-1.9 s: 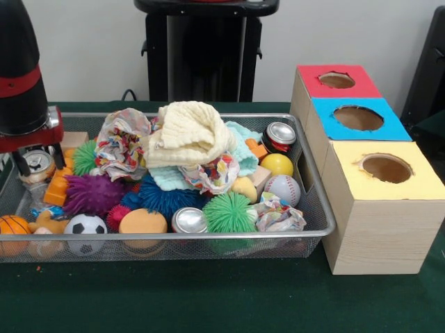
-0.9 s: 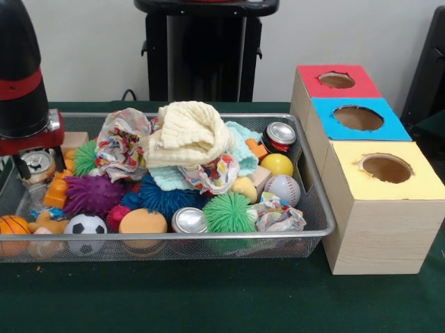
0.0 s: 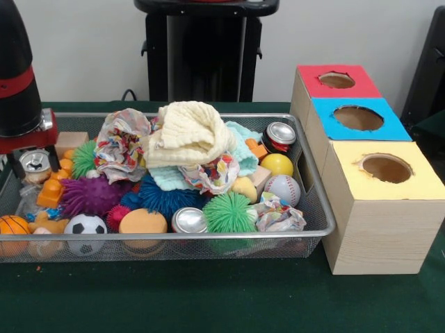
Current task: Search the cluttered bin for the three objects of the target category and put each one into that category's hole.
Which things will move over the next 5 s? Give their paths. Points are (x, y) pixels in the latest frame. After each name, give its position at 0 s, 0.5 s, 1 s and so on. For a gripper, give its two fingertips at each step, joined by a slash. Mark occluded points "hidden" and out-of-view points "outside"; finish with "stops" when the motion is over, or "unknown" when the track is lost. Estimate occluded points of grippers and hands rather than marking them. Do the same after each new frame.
crushed clear plastic bottle: (33, 203) (33, 203) (33, 203) (33, 203) (33, 203) (33, 203) (33, 203) (29, 204) (24, 204) stops
crushed beige can: (36, 168) (35, 168) (35, 170) (35, 170) (35, 170) (35, 170) (35, 170) (36, 172) (33, 176) stops
gripper: (48, 174)/(22, 180) (46, 175)/(20, 181) (40, 173)/(14, 179) (33, 165)/(5, 171) (36, 167)/(8, 173) (39, 169)/(11, 175) (46, 174)/(19, 181) (60, 188)/(34, 195) (59, 198)/(32, 205) (54, 201)/(27, 209) (53, 201)/(26, 208)

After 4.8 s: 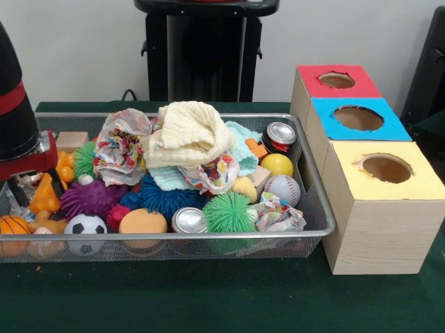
gripper: (53, 201)/(27, 208) (53, 201)/(27, 208) (53, 202)/(27, 210) (57, 195)/(31, 203) (60, 173)/(32, 181) (58, 164)/(30, 172) (51, 171)/(23, 178) (41, 186)/(13, 193) (38, 194)/(9, 202) (44, 197)/(17, 207) (47, 199)/(20, 209)

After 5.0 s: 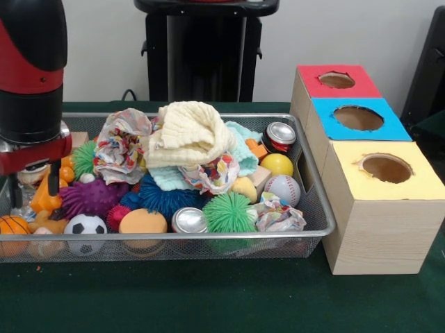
crushed clear plastic bottle: (24, 203) (24, 202) (24, 201) (23, 199) (23, 200) (24, 200) (33, 200) (38, 201) (39, 200) (37, 198) (37, 196)
long orange toy brick: (52, 185) (52, 184) (52, 183) (52, 182) (53, 182) (53, 182) (59, 178) (63, 178) (63, 179) stops
gripper: (47, 199)/(20, 209) (40, 199)/(14, 209) (38, 200)/(14, 211) (31, 197)/(7, 208) (27, 194)/(4, 205) (28, 191)/(6, 201) (38, 194)/(17, 204) (45, 198)/(25, 209) (44, 200)/(24, 211) (42, 200)/(27, 207) (42, 200)/(27, 206)

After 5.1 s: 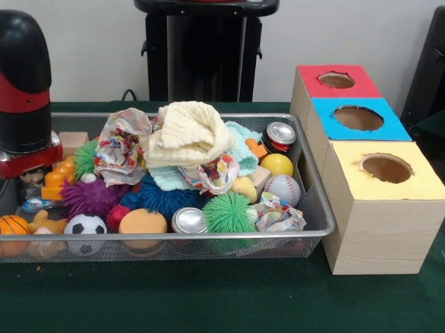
crushed clear plastic bottle: (37, 196) (39, 193) (41, 178) (31, 152) (34, 126) (84, 100) (167, 77) (228, 63) (280, 42) (306, 42) (327, 58)
crushed beige can: (35, 174) (35, 171) (36, 164) (38, 173) (36, 170) stops
long orange toy brick: (60, 179) (60, 175) (64, 160) (60, 165) (56, 184) stops
gripper: (42, 200)/(27, 206) (43, 196)/(28, 202) (43, 180)/(26, 186) (31, 156)/(13, 161) (29, 128)/(10, 133) (69, 102)/(50, 108) (160, 80)/(144, 86) (225, 62)/(207, 67) (274, 42)/(256, 46) (306, 38)/(287, 41) (326, 54)/(306, 56)

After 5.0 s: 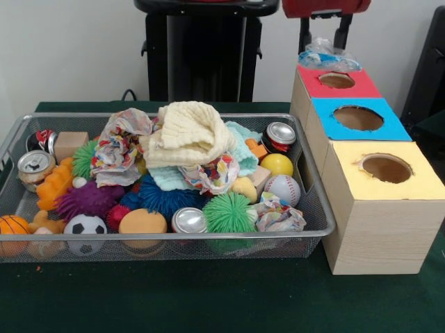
crushed clear plastic bottle: (327, 58) (337, 71) (350, 80) (359, 95) (348, 104) (330, 105) (339, 94) (351, 89) (354, 91) (354, 99) (353, 105)
gripper: (328, 56)/(308, 58) (338, 69)/(318, 71) (351, 76)/(331, 79) (359, 88)/(340, 90) (349, 97)/(330, 98) (333, 98)/(315, 98) (343, 84)/(325, 84) (358, 79)/(339, 78) (362, 81)/(343, 80) (359, 91)/(341, 90) (358, 96)/(341, 94)

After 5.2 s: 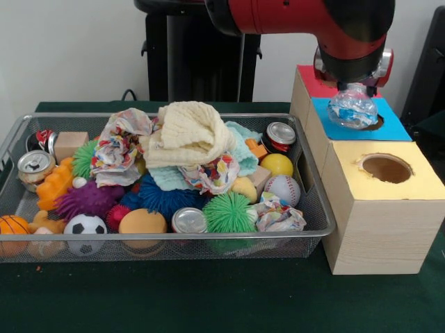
crushed clear plastic bottle: (353, 108) (364, 109) (369, 106) (368, 100) (361, 96) (357, 96) (360, 99) hidden hidden hidden hidden
gripper: (360, 96)/(343, 94) (373, 96)/(355, 94) (380, 95)/(363, 93) (379, 86)/(362, 84) (368, 78)/(352, 76) (364, 79)/(348, 77) (368, 81)/(352, 79) (381, 70)/(364, 67) (393, 69)/(366, 65) (384, 74)/(359, 70) (345, 83)/(321, 77)

